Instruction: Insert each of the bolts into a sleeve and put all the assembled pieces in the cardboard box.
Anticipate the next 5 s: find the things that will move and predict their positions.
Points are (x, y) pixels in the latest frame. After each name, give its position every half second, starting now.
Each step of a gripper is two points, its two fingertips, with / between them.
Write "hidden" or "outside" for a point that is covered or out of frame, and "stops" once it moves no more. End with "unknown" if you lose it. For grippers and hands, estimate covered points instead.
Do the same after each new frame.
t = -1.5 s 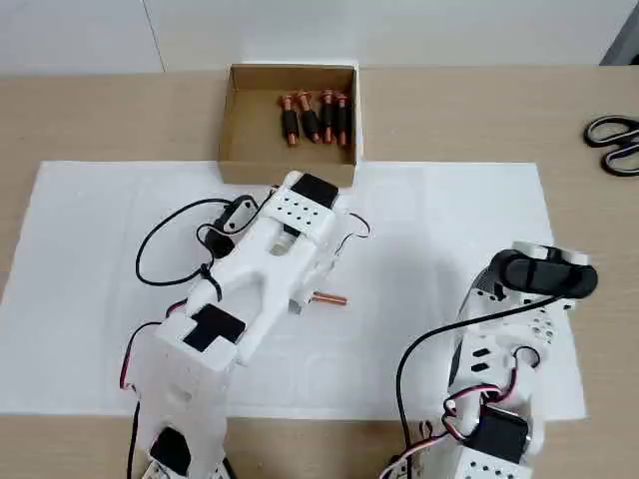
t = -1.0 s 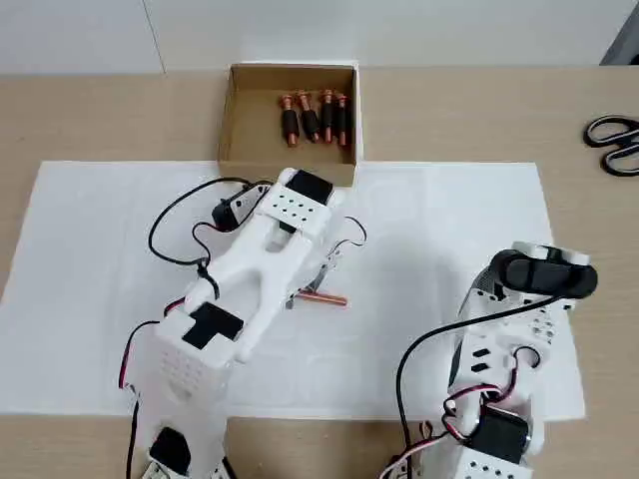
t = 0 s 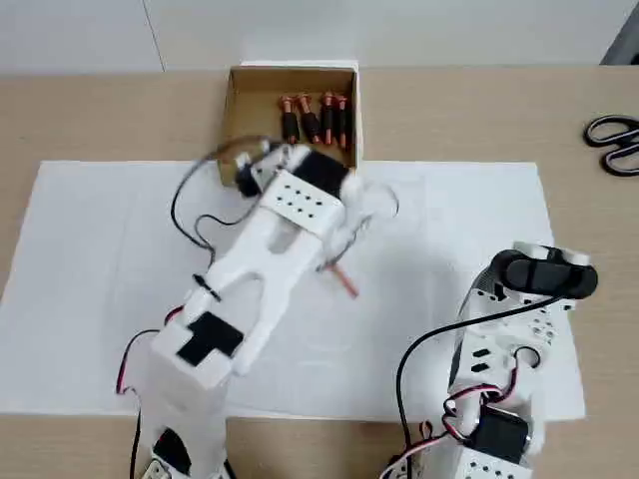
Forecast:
copper bolt: (336, 271) (329, 245) (321, 220) (335, 193) (349, 166) (363, 140) (371, 159) (380, 178) (386, 195) (390, 211) (408, 218)
black sleeve: hidden hidden (418, 249) (408, 240) (398, 231) (387, 223) (389, 221) hidden hidden (389, 224) (406, 225)
left gripper: (319, 269)/(330, 262) (316, 245)/(329, 242) (313, 222)/(327, 222) (328, 194)/(345, 193) (343, 166)/(363, 164) (357, 139)/(381, 135) (364, 160)/(387, 155) (373, 179)/(396, 174) (362, 178)/(402, 182) (335, 164)/(404, 185) (289, 166)/(344, 185)
right gripper: (491, 267)/(509, 272) (448, 253)/(469, 255) (404, 238)/(428, 237) (394, 231)/(418, 226) (384, 223)/(408, 215) (374, 215)/(397, 204) (377, 212)/(399, 201) (378, 212)/(401, 201) (378, 213)/(401, 202) (378, 213)/(401, 202) (395, 213)/(419, 205)

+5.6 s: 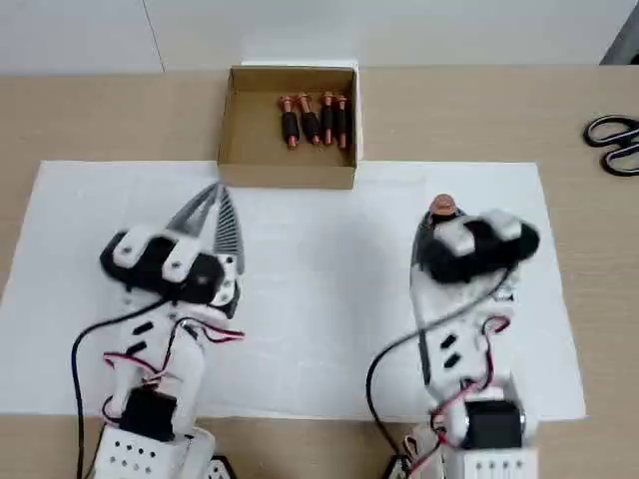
copper bolt: (440, 220) hidden hidden hidden hidden (270, 122) (270, 122) (274, 122) stops
black sleeve: (440, 227) hidden hidden hidden hidden (270, 126) (271, 126) (274, 126) stops
assembled copper bolt with black sleeve: (290, 121) (290, 121) (290, 121) (290, 121) hidden hidden hidden (298, 136) stops
left gripper: (218, 182)/(225, 185) (163, 197)/(171, 197) (163, 197)/(171, 197) (163, 197)/(171, 197) (163, 197)/(171, 197) (163, 197)/(171, 197) (165, 199)/(173, 199) (172, 208)/(180, 208) (181, 222)/(188, 222) (183, 231)/(191, 231) (185, 243)/(193, 243)
right gripper: (428, 215)/(453, 213) (407, 150)/(428, 145) (332, 107)/(350, 101) (286, 116)/(302, 110) (267, 124)/(286, 118) (266, 124)/(291, 118) (283, 124)/(306, 118) (301, 124)/(323, 118) (318, 142)/(339, 136) (341, 185)/(358, 179) (371, 226)/(384, 221)

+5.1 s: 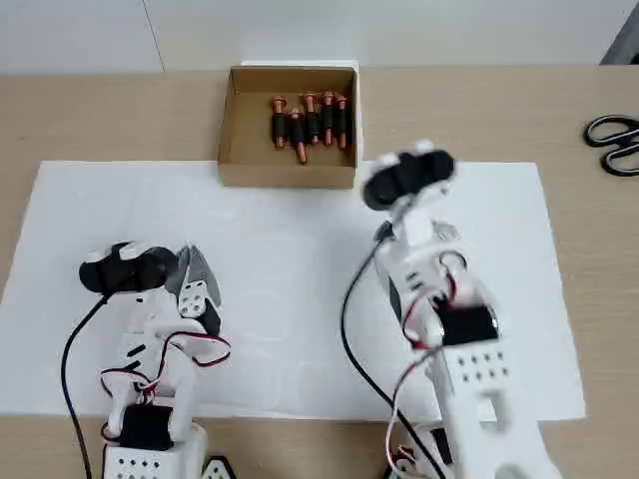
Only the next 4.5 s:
left gripper: (186, 245)/(194, 245) (194, 272)/(202, 273) stops
right gripper: (377, 235)/(389, 230) (394, 268)/(403, 266) (396, 292)/(404, 290) stops

